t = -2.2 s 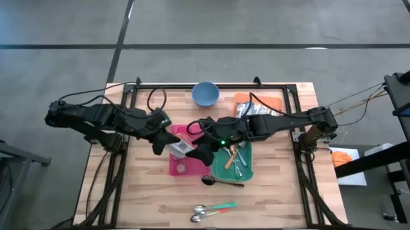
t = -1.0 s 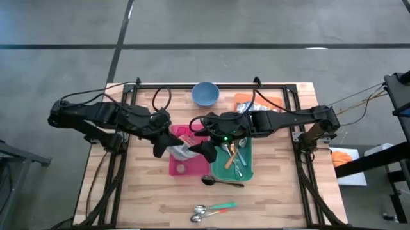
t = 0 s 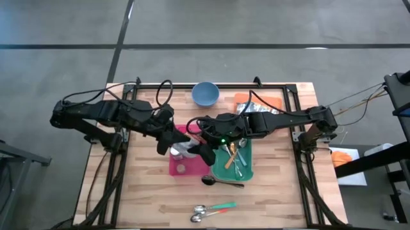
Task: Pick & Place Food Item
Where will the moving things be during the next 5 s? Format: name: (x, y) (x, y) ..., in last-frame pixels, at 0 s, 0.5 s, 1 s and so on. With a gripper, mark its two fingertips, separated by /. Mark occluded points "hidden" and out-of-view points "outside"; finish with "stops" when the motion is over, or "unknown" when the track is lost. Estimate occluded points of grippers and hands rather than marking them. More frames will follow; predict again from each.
silver and red snack packet: (188, 146) (187, 146) (187, 146) (186, 147) (186, 146) (186, 146) (191, 130) (216, 100) (240, 94) (245, 107) (243, 111)
robot's left gripper: (190, 140)/(190, 140) (189, 140)/(189, 140) (189, 140)/(189, 140) (190, 137)/(190, 142) (190, 132)/(190, 141) (186, 124)/(186, 134) (179, 119)/(180, 128) (176, 120)/(177, 130) (173, 122)/(174, 132) (169, 122)/(170, 133) (167, 122)/(169, 132)
robot's right gripper: (188, 151)/(191, 144) (188, 152)/(190, 146) (188, 152)/(190, 146) (189, 151)/(190, 149) (189, 152)/(190, 150) (189, 151)/(189, 149) (190, 144)/(191, 142) (216, 103)/(218, 102) (239, 93)/(241, 93) (238, 101)/(240, 102) (238, 111)/(240, 112)

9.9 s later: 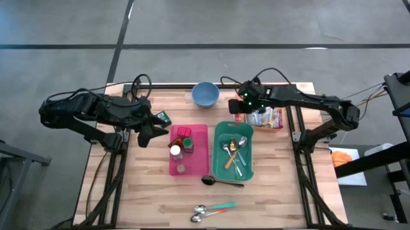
robot's left gripper: (166, 123)/(169, 132) (166, 123)/(169, 132) (166, 123)/(169, 132) (161, 125)/(165, 134) (160, 125)/(163, 135) (156, 126)/(160, 136) stops
robot's right gripper: (236, 111)/(236, 111) (238, 115)/(238, 115) (229, 144)/(231, 140) (233, 164)/(236, 156) (220, 199)/(221, 188) (220, 212)/(219, 202) (218, 213)/(216, 203) (217, 207)/(216, 198) (216, 210)/(215, 201) (219, 206)/(218, 196) (219, 213)/(219, 208)

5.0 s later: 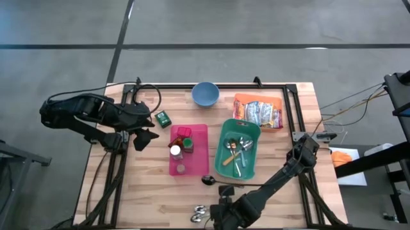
green-handled spoon: (215, 207) (215, 207) (215, 207) (215, 207) (215, 207) (215, 207) (214, 207) (211, 209) (208, 203) (215, 189) (228, 174)
robot's right gripper: (219, 213)/(219, 208) (216, 217)/(215, 213) (215, 217)/(214, 213) (213, 214)/(212, 210) (213, 216)/(211, 207) (214, 212)/(212, 202) (216, 209)/(214, 203) (214, 209)/(214, 208) (208, 207)/(208, 205) (208, 192)/(208, 190) (230, 163)/(231, 162)

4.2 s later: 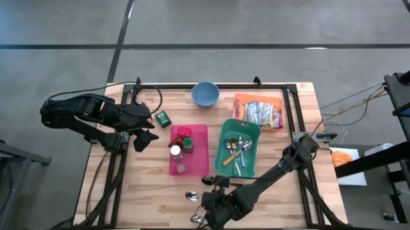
green-handled spoon: (207, 199) (220, 183) (233, 168) (247, 152) (241, 146) (238, 149) (236, 150) (237, 147) stops
robot's left gripper: (155, 127)/(158, 137) (155, 127)/(159, 137) (159, 127)/(162, 137) (165, 123)/(168, 135) (165, 121)/(168, 132) (163, 121)/(167, 132) stops
robot's right gripper: (208, 200)/(209, 199) (219, 178)/(220, 177) (241, 152)/(243, 152) (246, 150)/(247, 150) (240, 145)/(241, 145) (236, 151)/(237, 151) (235, 154)/(238, 152) (234, 154)/(240, 152) (230, 151)/(237, 147) (221, 174)/(224, 165) (234, 190)/(235, 181)

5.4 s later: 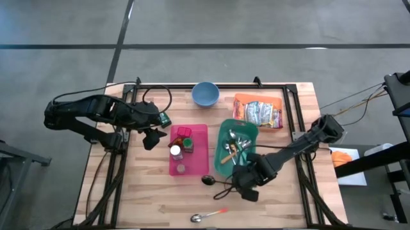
silver and red snack packet: (240, 111) (240, 109) (241, 108) (242, 106) stops
green-handled spoon: (240, 146) (241, 145) (243, 143) (244, 142) (244, 142) (244, 142) (245, 141) (247, 140) (250, 143) stops
green plastic bin: (236, 149) (238, 147) (239, 146) (241, 144) (241, 144) (241, 144) (241, 143) (243, 142) (245, 143) stops
robot's right gripper: (246, 180)/(246, 179) (247, 172)/(247, 172) (245, 173)/(246, 172) (245, 176)/(247, 168) (228, 187)/(228, 183) (227, 193)/(226, 191) (223, 187)/(223, 186) (222, 189)/(219, 183) (223, 188)/(219, 180) (222, 186)/(219, 181) (221, 185)/(221, 185)

